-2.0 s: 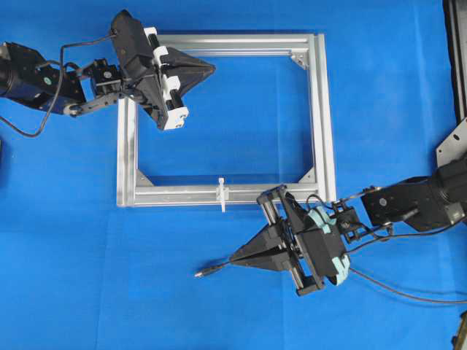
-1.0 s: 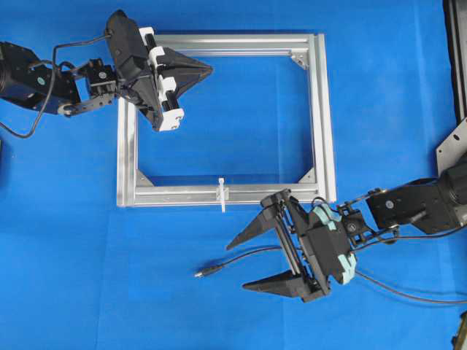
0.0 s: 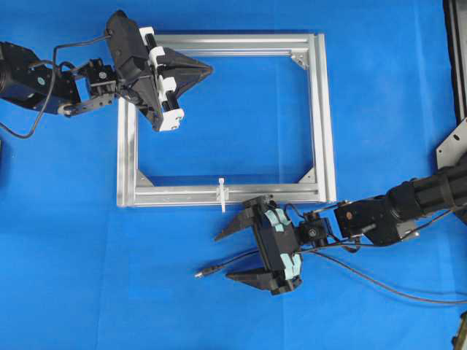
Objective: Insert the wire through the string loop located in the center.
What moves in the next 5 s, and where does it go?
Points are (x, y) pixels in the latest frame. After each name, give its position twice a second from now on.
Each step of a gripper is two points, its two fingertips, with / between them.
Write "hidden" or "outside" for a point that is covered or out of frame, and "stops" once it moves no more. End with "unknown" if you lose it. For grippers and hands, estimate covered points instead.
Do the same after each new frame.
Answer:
black wire with plug: (333, 260) (333, 259) (333, 257) (333, 255) (334, 252) (335, 251) (335, 251) (335, 251) (339, 249) (355, 239) (368, 227)
robot's right gripper: (227, 281)/(217, 238) (223, 265)/(221, 255) (223, 261)/(222, 259) (224, 260)/(223, 257) (228, 258)/(227, 255) (228, 258)/(228, 255) (228, 258)/(228, 255) (229, 257)/(228, 255) (231, 257)/(230, 254) (271, 244)/(271, 241) (280, 223)/(280, 221)

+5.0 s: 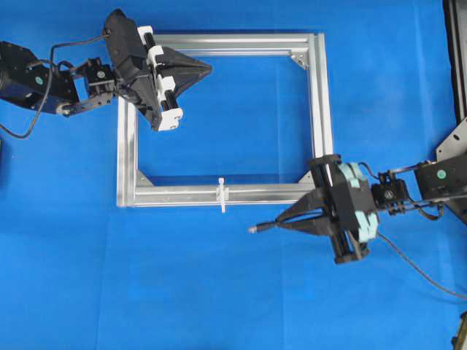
black wire with plug: (369, 227) (364, 205) (364, 205) (364, 205) (364, 205) (363, 205) (355, 207) (341, 213) (337, 215) stops
robot's left gripper: (207, 72)/(208, 75) (206, 72)/(207, 75) (207, 73)/(208, 76) (206, 72)/(207, 75) (206, 72)/(207, 75) (206, 71)/(207, 74) (206, 72)/(207, 75) (206, 73)/(207, 76) (205, 75)/(206, 78) (198, 109)/(198, 112) (190, 190)/(190, 193)
robot's right gripper: (280, 224)/(280, 222) (274, 190)/(274, 187) (274, 190)/(274, 187) (274, 190)/(274, 188) (274, 190)/(274, 188) (274, 190)/(274, 188) (262, 192)/(261, 190) (231, 196)/(231, 194) (225, 197)/(225, 194) stops

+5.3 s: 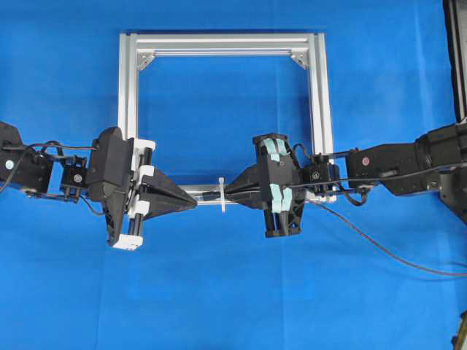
black wire with plug: (336, 215) (336, 215) (336, 215) (336, 215) (336, 215) (336, 215) (336, 215) (336, 217) (336, 218) (336, 221) (330, 223)
robot's left gripper: (188, 204)/(187, 207) (191, 204)/(190, 209) (194, 182)/(187, 232) (201, 182)/(196, 229) (206, 185)/(202, 231) (206, 185)/(202, 231) (206, 185)/(201, 231) (204, 195)/(202, 220) (204, 199)/(203, 206) (203, 200)/(203, 207) (198, 199)/(198, 206)
robot's right gripper: (225, 197)/(225, 195) (225, 197)/(225, 195) (225, 197)/(225, 195) (225, 197)/(225, 195) (225, 197)/(225, 195) (225, 197)/(225, 195) (225, 197)/(225, 195) (225, 197)/(225, 195) (225, 199)/(225, 197) (226, 215)/(224, 176) (227, 218)/(225, 176)

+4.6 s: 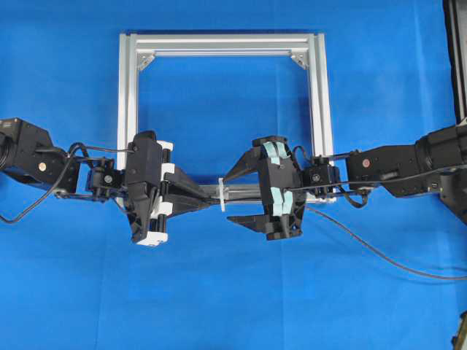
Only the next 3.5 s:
black wire with plug: (336, 222) (328, 223) (300, 233) (288, 232) (282, 229) stops
robot's left gripper: (203, 200)/(203, 207) (190, 197)/(190, 205) (139, 189)/(138, 196) (100, 186)/(99, 193) (98, 182)/(95, 198) (100, 165)/(94, 208) (105, 165)/(99, 209) (104, 161)/(96, 207)

